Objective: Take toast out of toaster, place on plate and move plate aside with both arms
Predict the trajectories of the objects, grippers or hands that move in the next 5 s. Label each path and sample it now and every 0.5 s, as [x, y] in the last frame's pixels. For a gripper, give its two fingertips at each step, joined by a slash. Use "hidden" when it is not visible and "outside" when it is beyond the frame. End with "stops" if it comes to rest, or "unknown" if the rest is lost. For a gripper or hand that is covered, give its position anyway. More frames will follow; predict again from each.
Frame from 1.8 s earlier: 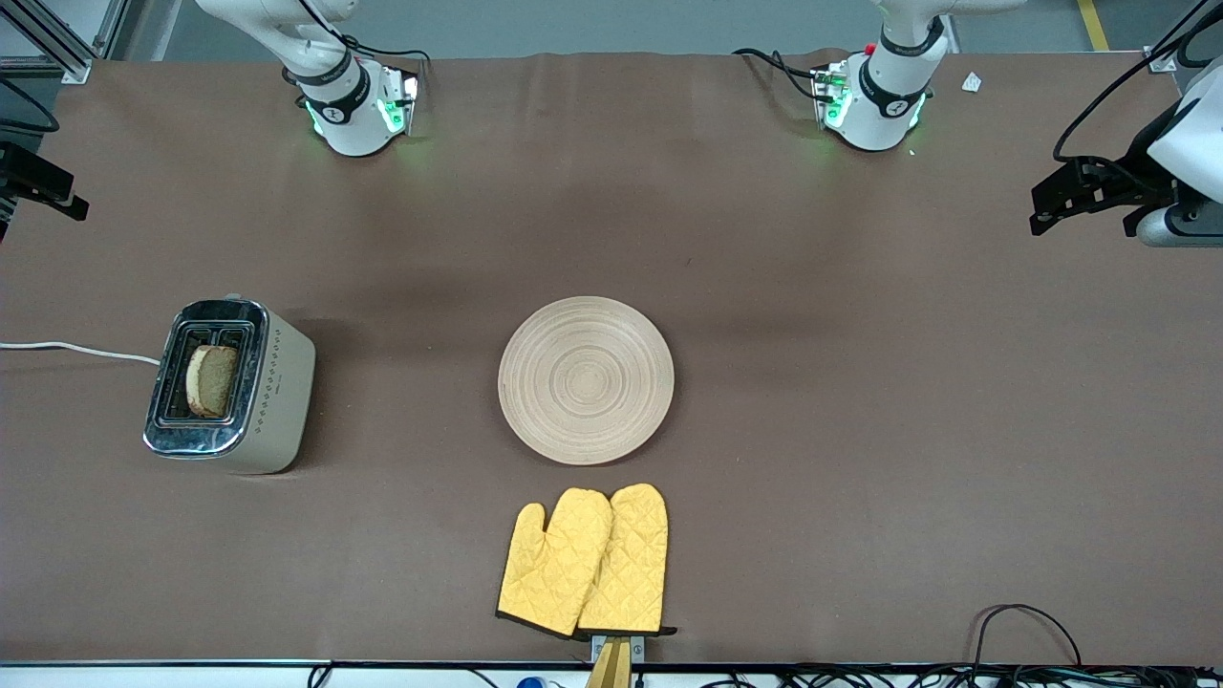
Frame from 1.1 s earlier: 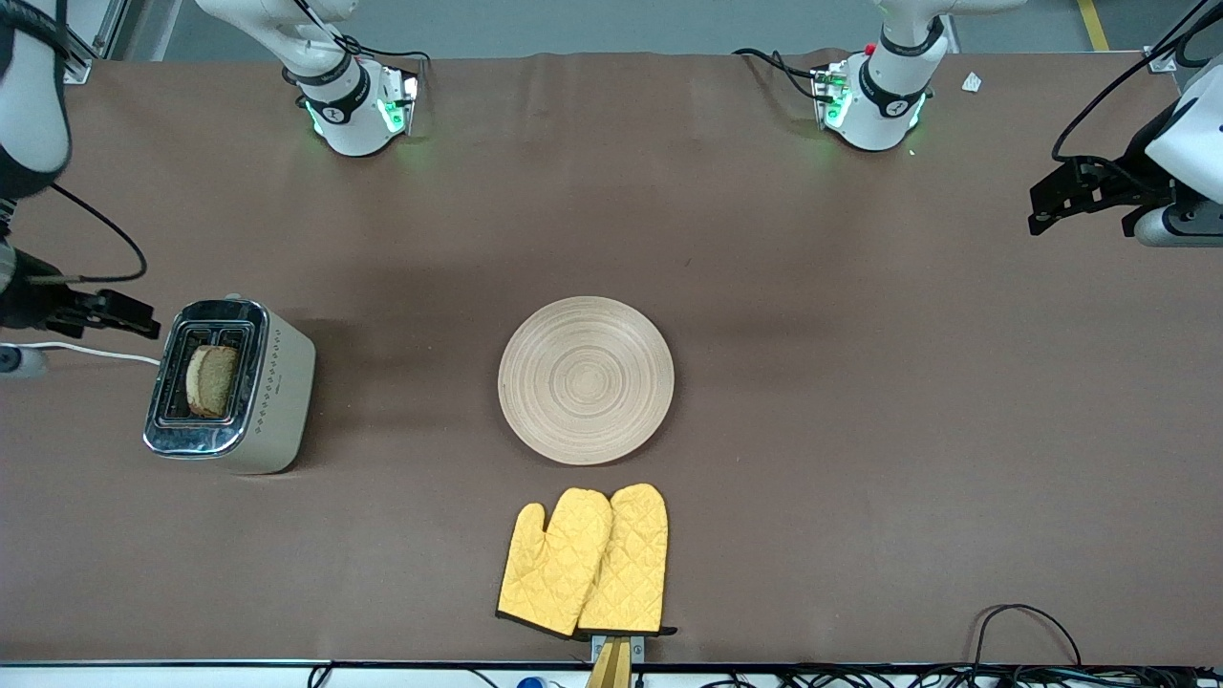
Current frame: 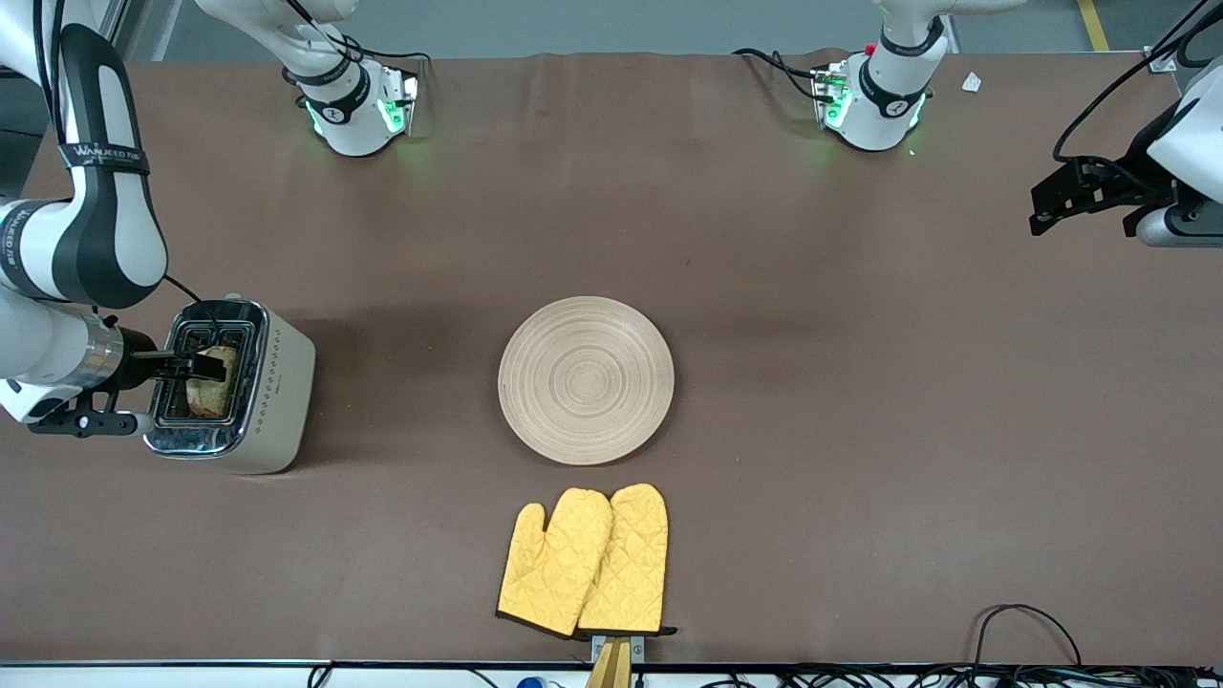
slice of toast: [212, 380] [186, 375] [161, 370] [196, 370] [326, 378] [458, 382] [544, 386] [579, 397] [568, 400] stops
robot's right gripper: [165, 374]/[219, 375] [191, 380]/[203, 380] [155, 373]/[161, 373] [113, 342]/[119, 342] [238, 359]/[241, 360] [431, 371]/[435, 372] [555, 370]/[559, 371] [548, 393]/[552, 394] [529, 391]/[531, 391] [503, 387]/[530, 388] [434, 377]/[474, 382]

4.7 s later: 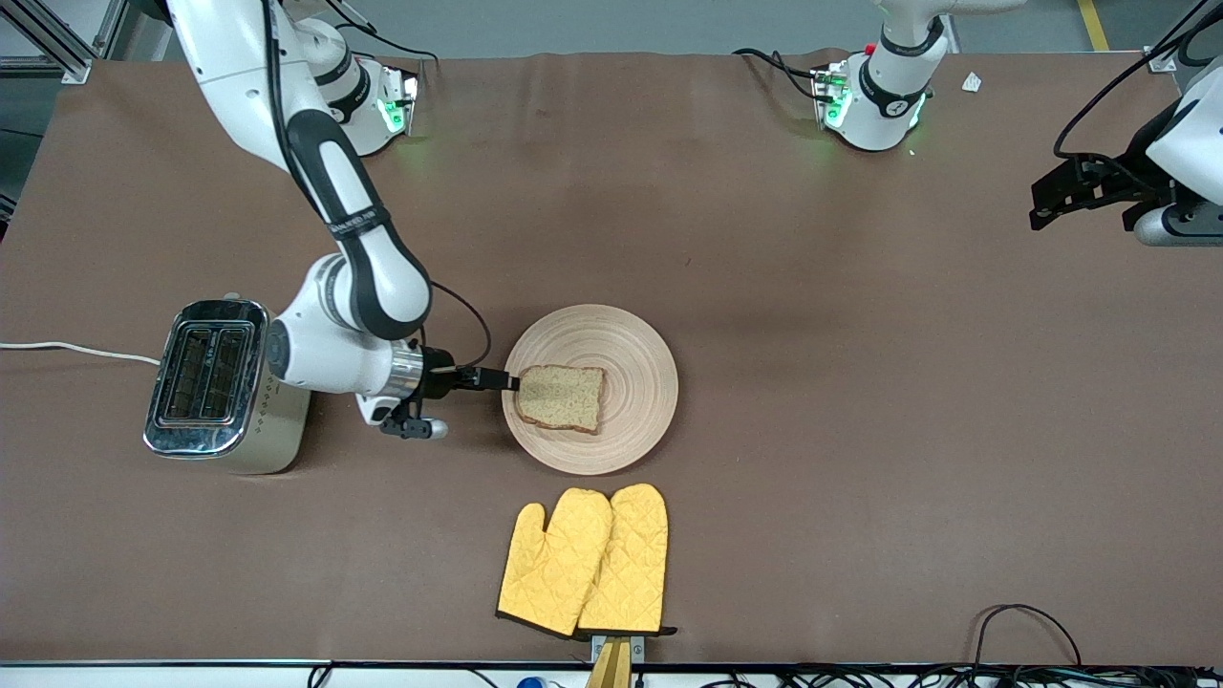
robot's left gripper: [1036, 223]/[1121, 224] [1038, 223]/[1123, 224] [1016, 246]/[1086, 250] [907, 347]/[946, 363] [785, 392]/[807, 411] [690, 375]/[709, 389] [673, 376]/[690, 386] [673, 380]/[686, 387] [659, 379]/[669, 383] [654, 379]/[659, 382] [655, 385]/[657, 386]
robot's right gripper: [479, 383]/[516, 384] [362, 372]/[408, 381] [224, 347]/[283, 355] [119, 269]/[194, 276] [43, 257]/[120, 265] [41, 257]/[117, 264] [50, 261]/[127, 266] [12, 239]/[95, 244] [19, 253]/[102, 258] [26, 260]/[108, 266] [30, 265]/[112, 270]

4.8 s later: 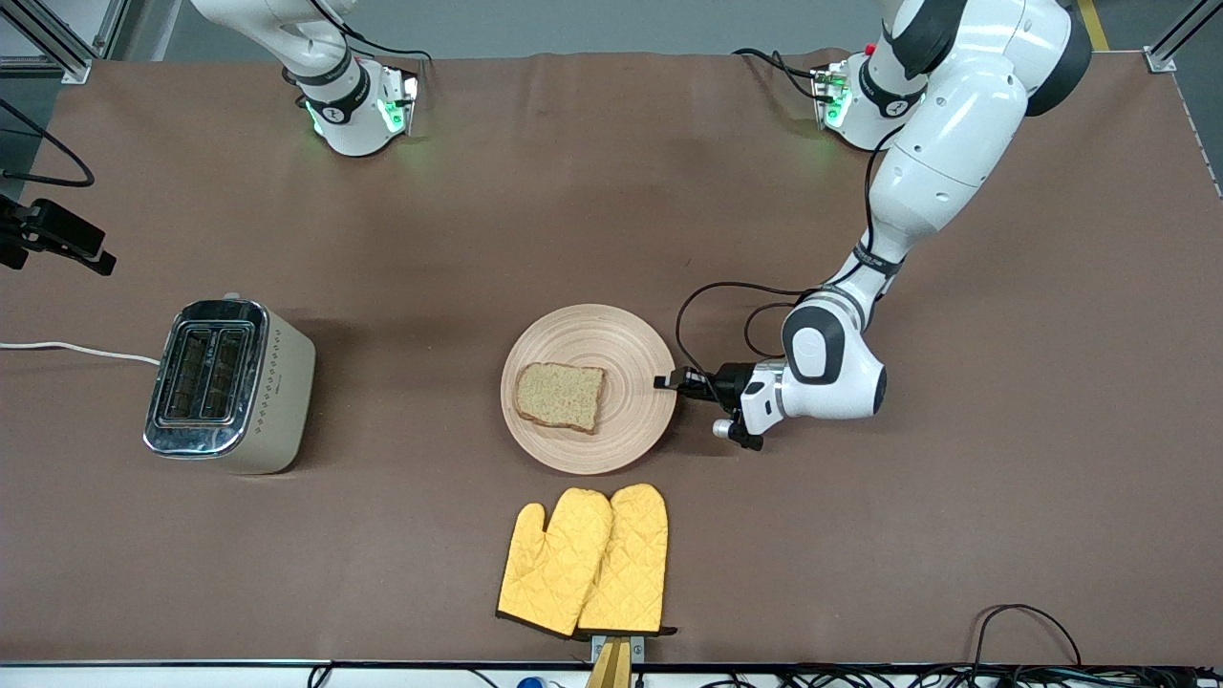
slice of toast: [560, 396] [570, 402] [680, 420] [791, 439] [840, 440] [852, 444] stops
round wooden plate: [589, 388] [599, 396] [712, 414] [826, 431] [874, 431] [884, 434] stops
robot's left gripper: [654, 382]/[656, 384] [662, 396]/[665, 398] [736, 412]/[738, 414] [900, 425]/[901, 426] [954, 419]/[955, 420] [958, 421]/[959, 423] [997, 421]/[1011, 432] [1060, 420]/[1095, 435] [1024, 408]/[1081, 409] [972, 386]/[1038, 376] [994, 353]/[1067, 343]

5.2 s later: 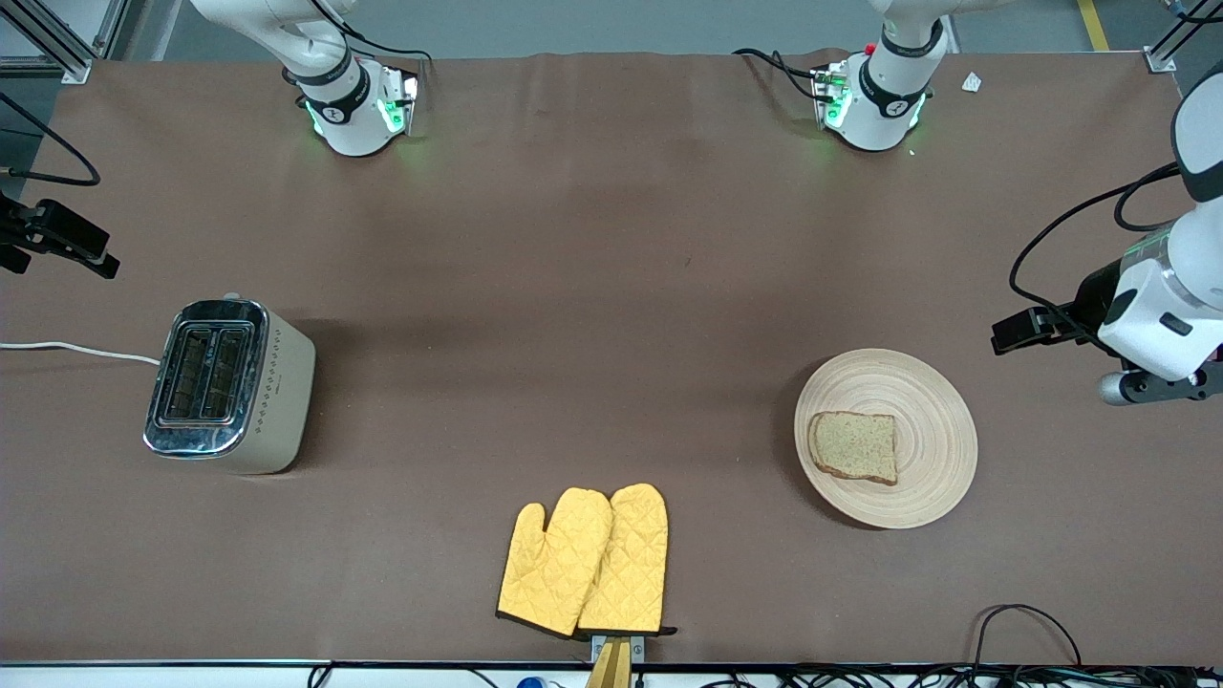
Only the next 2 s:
robot's left gripper: [998, 346]/[1072, 337] [1002, 294]/[1084, 285] [1014, 214]/[1098, 206] [1015, 203]/[1099, 200] [1021, 213]/[1106, 210]

